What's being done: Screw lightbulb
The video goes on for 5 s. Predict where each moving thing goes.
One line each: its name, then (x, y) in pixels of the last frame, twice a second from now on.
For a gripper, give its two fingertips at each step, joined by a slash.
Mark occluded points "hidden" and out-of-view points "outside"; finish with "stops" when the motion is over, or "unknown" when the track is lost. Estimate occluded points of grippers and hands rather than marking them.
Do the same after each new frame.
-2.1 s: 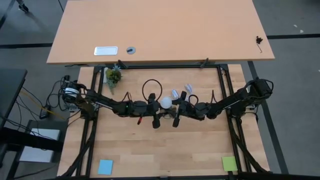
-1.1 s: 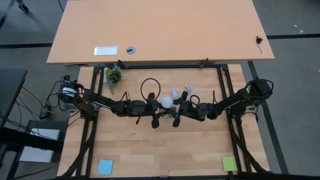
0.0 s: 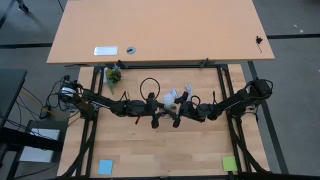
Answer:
white lightbulb: (169, 101) (168, 102) (169, 103) (171, 109) (182, 134) (213, 165) (226, 178) (223, 175) hidden hidden hidden
lamp socket with round metal base: (167, 112) (167, 112) (167, 112) (166, 112) (165, 111) (161, 111) (161, 114) stops
robot's left gripper: (168, 105)/(169, 111) (168, 106)/(169, 111) (167, 106)/(168, 112) (165, 107)/(166, 113) (164, 107)/(164, 112) (161, 108)/(161, 113) (160, 110)/(161, 115) stops
robot's right gripper: (163, 109)/(167, 99) (165, 109)/(168, 99) (176, 107)/(179, 97) (177, 105)/(179, 94) (180, 108)/(181, 96) (200, 148)/(201, 139) (224, 170)/(225, 160) outside outside (218, 167)/(218, 165) (220, 171)/(220, 171)

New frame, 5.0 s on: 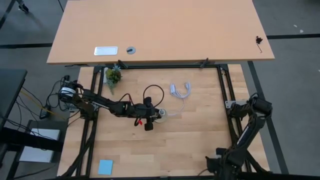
white lightbulb: hidden (219, 143) (214, 133) (214, 134) (214, 135) (213, 134) hidden (195, 117) (182, 112) (168, 108) (163, 107)
lamp socket with round metal base: (160, 115) (158, 116) (158, 116) (157, 117) (157, 118) (157, 118) (159, 118) (164, 120) (165, 120) stops
coiled white power cord: (180, 93) (179, 94) (179, 94) (179, 95) (179, 95) (179, 95) (179, 97) (179, 101) (180, 104) (180, 107) (181, 109)
robot's left gripper: (160, 112)/(161, 117) (158, 112)/(158, 118) (157, 113)/(158, 118) (157, 113)/(157, 119) (157, 114)/(157, 119) (157, 115)/(157, 120) (158, 115)/(158, 120) (166, 117)/(166, 122) (168, 116)/(168, 121) stops
robot's right gripper: (220, 171)/(220, 171) (224, 153)/(224, 152) (213, 140)/(213, 140) (210, 139)/(212, 137) (211, 139)/(219, 132) (208, 137)/(217, 132) (207, 135)/(212, 132) (193, 116)/(196, 113) (175, 106)/(179, 101) (160, 111)/(162, 105) (160, 112)/(162, 106)

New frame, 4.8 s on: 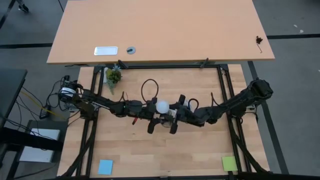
white lightbulb: (162, 107) (163, 108) (164, 106) (163, 106) (163, 107) (161, 103) (165, 101) (164, 106) (160, 109) (159, 107) (158, 100)
lamp socket with round metal base: (166, 120) (166, 120) (167, 118) (167, 118) (166, 119) (166, 117) (166, 117) (166, 119) (162, 124) (161, 130) (161, 130)
robot's left gripper: (169, 114)/(168, 119) (169, 115)/(168, 120) (168, 113)/(167, 119) (168, 113)/(167, 119) (168, 113)/(167, 119) (168, 112)/(168, 118) (168, 112)/(168, 118) (167, 114)/(167, 120) (163, 119)/(162, 125) (161, 126)/(160, 131) (161, 126)/(161, 131)
robot's right gripper: (159, 111)/(162, 105) (160, 112)/(163, 106) (160, 110)/(163, 104) (159, 111)/(161, 105) (159, 113)/(162, 104) (160, 115)/(163, 105) (162, 115)/(165, 106) (165, 114)/(169, 105) (169, 115)/(173, 107) (165, 118)/(167, 112) (165, 110)/(166, 105)

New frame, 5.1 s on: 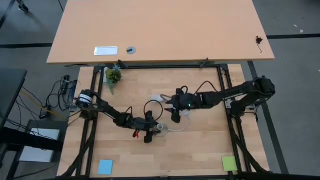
white lightbulb: (158, 98) (158, 95) (158, 96) (159, 101) (160, 105) (158, 106) (154, 105) (151, 103) (147, 101) (146, 104) (145, 110)
robot's left gripper: (161, 125)/(161, 132) (161, 122)/(161, 131) (159, 121)/(160, 131) (159, 120)/(159, 127) (154, 119)/(154, 125) (151, 119)/(151, 125) (151, 119)/(150, 125) (151, 119)/(151, 125) (150, 119)/(150, 125) (147, 114)/(147, 117) (133, 111)/(133, 111)
robot's right gripper: (164, 109)/(166, 103) (162, 100)/(165, 91) (162, 95)/(165, 87) (163, 92)/(165, 84) (160, 97)/(162, 89) (161, 108)/(158, 99) (161, 108)/(157, 100) (159, 109)/(156, 101) (154, 109)/(152, 102) (153, 105)/(153, 98) (153, 109)/(152, 103)

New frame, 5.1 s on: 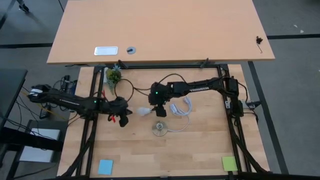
white lightbulb: (145, 111) (147, 115) (147, 115) (147, 114) (146, 113) (145, 110) (143, 108) (145, 114) (150, 115) (158, 106) (162, 107)
robot's left gripper: (133, 113)/(133, 113) (138, 117)/(138, 117) (140, 115)/(140, 115) (140, 113)/(140, 113) (141, 113)/(141, 113) (143, 109)/(143, 109) (138, 97)/(138, 97) (138, 97)/(138, 97) (141, 98)/(141, 98) (146, 101)/(146, 101) (146, 101)/(146, 101)
robot's right gripper: (152, 111)/(151, 106) (151, 119)/(149, 111) (150, 116)/(147, 108) (150, 117)/(147, 109) (149, 117)/(147, 109) (149, 116)/(147, 109) (146, 111)/(143, 105) (150, 113)/(148, 107) (155, 118)/(154, 112) (161, 108)/(162, 104) (166, 110)/(167, 106)

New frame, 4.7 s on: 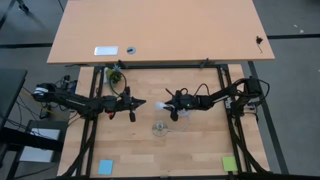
white lightbulb: (162, 106) (162, 107) (163, 106) (161, 107) (158, 108) (155, 109) (154, 109) (151, 108) (154, 112) (157, 117) (157, 118)
robot's left gripper: (146, 101)/(146, 101) (146, 101)/(146, 101) (146, 102)/(146, 102) (146, 102)/(146, 102) (146, 102)/(146, 102) (146, 102)/(146, 102) (146, 102)/(146, 102) (146, 102)/(146, 102) (146, 103)/(146, 103) (151, 112)/(151, 112) (152, 112)/(152, 112)
robot's right gripper: (164, 108)/(165, 103) (166, 110)/(167, 106) (164, 111)/(168, 104) (162, 112)/(165, 105) (158, 112)/(158, 104) (158, 113)/(159, 106) (156, 113)/(156, 107) (152, 112)/(152, 108) (156, 115)/(155, 110) (157, 121)/(156, 116) (156, 122)/(156, 117)

